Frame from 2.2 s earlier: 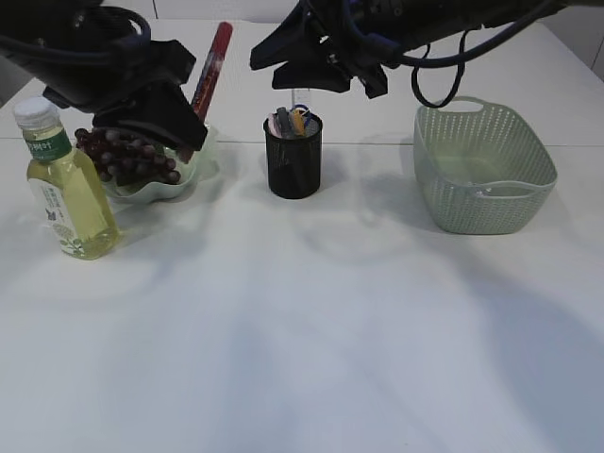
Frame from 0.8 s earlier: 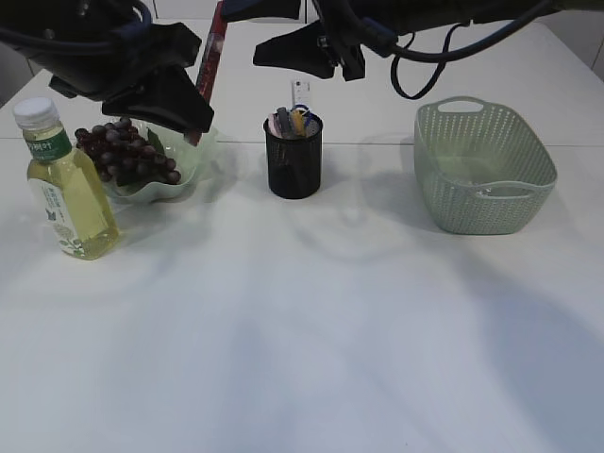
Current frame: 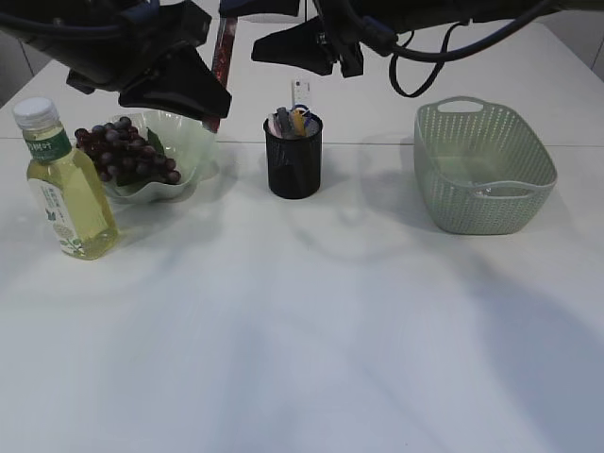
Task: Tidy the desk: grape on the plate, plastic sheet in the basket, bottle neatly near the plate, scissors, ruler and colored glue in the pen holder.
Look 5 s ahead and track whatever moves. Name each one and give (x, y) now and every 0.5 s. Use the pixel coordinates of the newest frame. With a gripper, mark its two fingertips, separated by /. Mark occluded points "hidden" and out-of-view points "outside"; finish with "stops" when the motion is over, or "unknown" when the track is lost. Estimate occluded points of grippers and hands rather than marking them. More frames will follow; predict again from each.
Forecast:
red glitter glue stick: (222, 61) (245, 44) (261, 58) (269, 65) (269, 66) (270, 71) (272, 80) (277, 87) (307, 89) (325, 73) (330, 43)
robot's left gripper: (222, 111)/(230, 108) (249, 92)/(256, 89) (269, 108)/(277, 105) (270, 116)/(278, 113) (271, 116)/(278, 114) (268, 120)/(282, 115) (264, 123)/(288, 115) (239, 122)/(268, 112) (180, 150)/(209, 152) (144, 160)/(174, 165) (158, 166)/(187, 174)
robot's right gripper: (221, 8)/(249, 50) (220, 7)/(248, 50) (218, 22)/(242, 61) (220, 30)/(237, 58) (226, 44)/(234, 55) (225, 47)/(232, 56) (225, 52)/(232, 60) (240, 76)/(247, 81) (268, 91)/(276, 92) (312, 77)/(320, 75) (304, 33)/(312, 31)

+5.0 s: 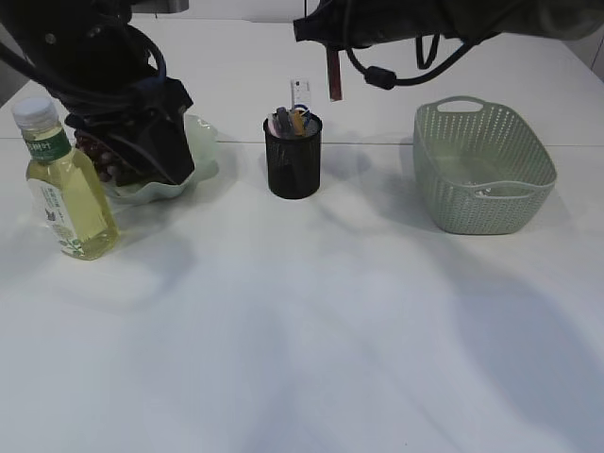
red glitter glue stick: (331, 42) (315, 62) (306, 68) (301, 77) (302, 89) (303, 101) (297, 144) stops
robot's left gripper: (158, 167)/(188, 175) (154, 150)/(183, 160) (156, 144)/(185, 155) (155, 142)/(184, 153) (155, 142)/(184, 153) (157, 143)/(183, 153) (158, 142)/(183, 152) (155, 138)/(180, 148) (151, 142)/(176, 153) (141, 156)/(166, 167) (126, 153)/(159, 163)
robot's right gripper: (306, 31)/(314, 29) (291, 49)/(299, 46) (282, 51)/(289, 48) (278, 59)/(285, 56) (277, 59)/(285, 56) (277, 69)/(286, 65) (275, 68)/(290, 62) (275, 0)/(293, 1) outside (322, 32)/(338, 39) outside

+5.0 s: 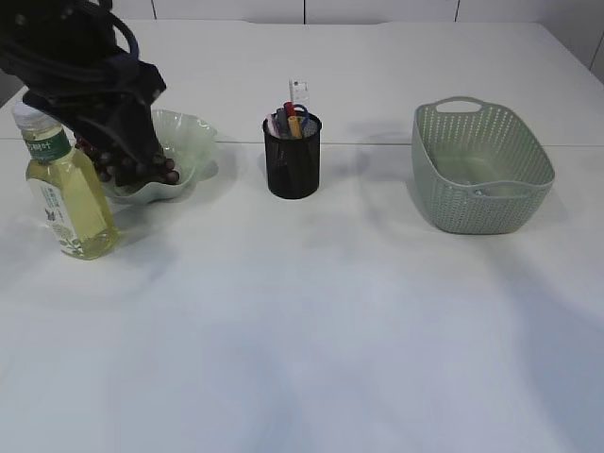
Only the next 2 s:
robot's left gripper: (120, 147)/(154, 157) (59, 81)/(94, 85) outside outside outside
robot's right gripper: outside (569, 40)/(598, 39) outside outside outside

